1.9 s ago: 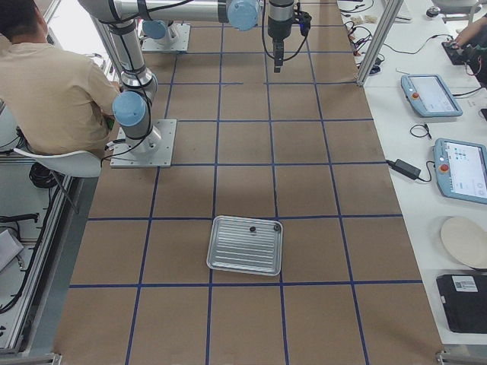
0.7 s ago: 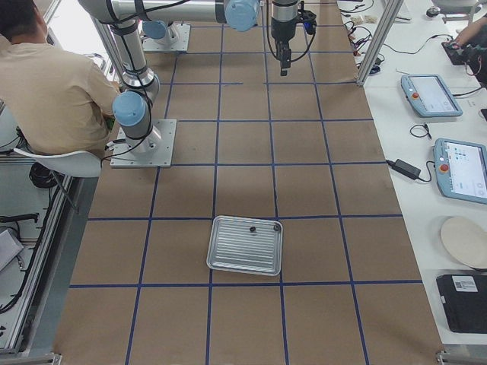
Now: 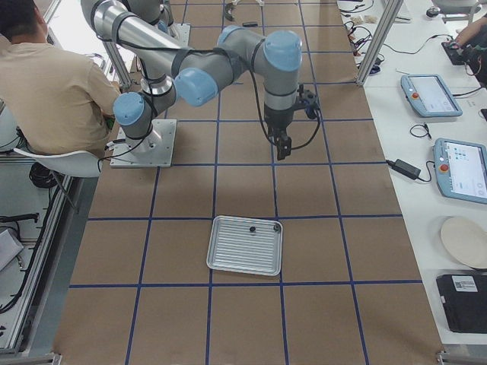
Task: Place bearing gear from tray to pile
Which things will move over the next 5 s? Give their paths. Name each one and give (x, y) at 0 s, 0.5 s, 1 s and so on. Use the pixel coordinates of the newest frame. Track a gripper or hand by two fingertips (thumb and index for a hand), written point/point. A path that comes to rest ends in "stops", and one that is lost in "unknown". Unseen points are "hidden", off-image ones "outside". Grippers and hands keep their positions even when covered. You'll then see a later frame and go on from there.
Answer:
small black bearing gear: (253, 229) (253, 229) (253, 229) (253, 229) (254, 213) (256, 196) (258, 159) (259, 102) (260, 83) hidden hidden
robot's right gripper: (273, 135)/(282, 157) (262, 194)/(271, 217) (253, 214)/(263, 234) (249, 219)/(258, 234) (250, 228)/(252, 232) (254, 212)/(255, 215) (257, 149)/(257, 152) (259, 98)/(258, 101) (260, 76)/(260, 78) (262, 74)/(260, 78) (274, 71)/(271, 85)

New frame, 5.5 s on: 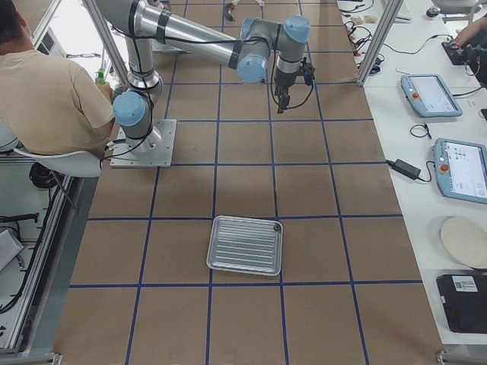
small black bearing gear: hidden hidden hidden (263, 81) (263, 82) (265, 79) (268, 70) (271, 60) (268, 43) (264, 25) (262, 14)
small black bearing gear: (275, 227) (275, 227) hidden hidden hidden hidden hidden hidden hidden hidden (274, 205)
hand on the left: (98, 79)/(104, 81) (92, 69)/(99, 71) (51, 51)/(55, 57) (7, 32)/(7, 42) (16, 36)/(14, 45) (25, 39)/(21, 47) (30, 43)/(27, 50) (35, 46)/(33, 53) stops
robot's left gripper: outside (259, 24)/(259, 32) (257, 52)/(259, 62) (260, 62)/(262, 73) (261, 70)/(264, 82) (260, 76)/(264, 85) (263, 79)/(264, 82) (269, 62)/(270, 65) (269, 31)/(270, 34) (264, 16)/(264, 19) (259, 12)/(259, 14)
robot's right gripper: (277, 96)/(279, 112) (271, 142)/(280, 161) (268, 195)/(281, 213) (267, 218)/(279, 234) (268, 221)/(277, 233) (269, 223)/(277, 233) (269, 223)/(276, 233) (270, 224)/(276, 233) (270, 225)/(276, 233) (272, 227)/(275, 231) (269, 213)/(272, 218)

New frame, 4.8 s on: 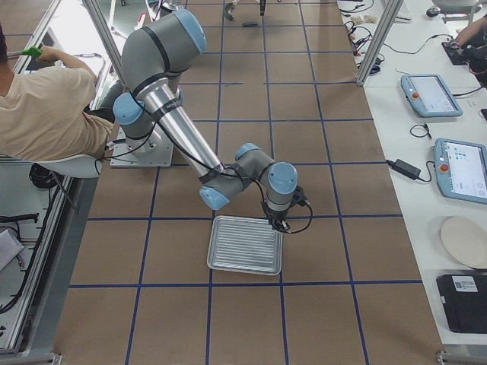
small black bearing gear: (275, 227) (272, 176) (270, 125) (266, 83) (259, 66) (280, 78) (286, 81) stops
hand on the left: (38, 51)/(36, 59) (32, 47)/(30, 54) (27, 43)/(25, 50) (21, 37)/(19, 44) (12, 26)/(12, 36) outside outside outside (11, 30)/(2, 36) (27, 24)/(21, 31) (44, 17)/(42, 25)
robot's left gripper: (261, 13)/(261, 15) (257, 11)/(257, 14) (259, 4)/(260, 12) (263, 2)/(263, 10) (263, 3)/(264, 12) (262, 4)/(263, 14) (262, 10)/(265, 18) (273, 24)/(274, 33) (283, 48)/(283, 59) (289, 66)/(290, 77) (286, 76)/(287, 86)
robot's right gripper: (271, 224)/(274, 228) (270, 185)/(272, 189) (271, 123)/(272, 126) (264, 75)/(264, 79) (259, 62)/(258, 65) (263, 53)/(262, 65) (279, 37)/(278, 52) (265, 48)/(265, 62) (267, 48)/(267, 63) stops

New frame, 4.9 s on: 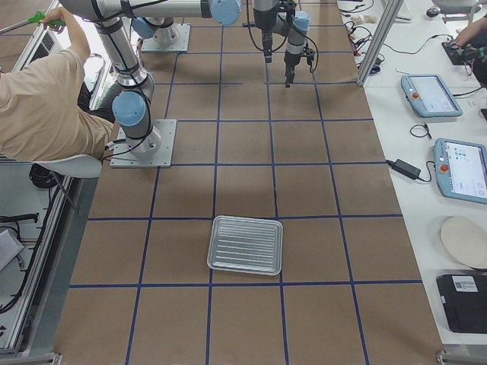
small black bearing gear: (287, 81) (288, 78) (288, 74) (289, 71) hidden hidden hidden hidden hidden hidden hidden
hand on the left: (44, 17)/(42, 25) outside outside outside outside (24, 12)/(22, 19) (32, 9)/(30, 16) (46, 4)/(43, 11) outside outside outside
robot's left gripper: (286, 75)/(287, 86) (285, 78)/(285, 86) (284, 82)/(284, 85) (287, 70)/(287, 73) (285, 36)/(285, 39) (275, 13)/(275, 15) (265, 4)/(265, 6) (259, 9)/(258, 11) (257, 11)/(256, 12) (261, 4)/(258, 9) (269, 1)/(268, 8)

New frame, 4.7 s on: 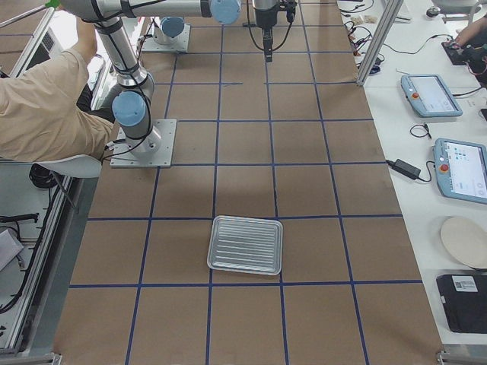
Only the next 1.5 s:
robot's left gripper: (264, 3)/(262, 8) outside/(269, 7) outside outside

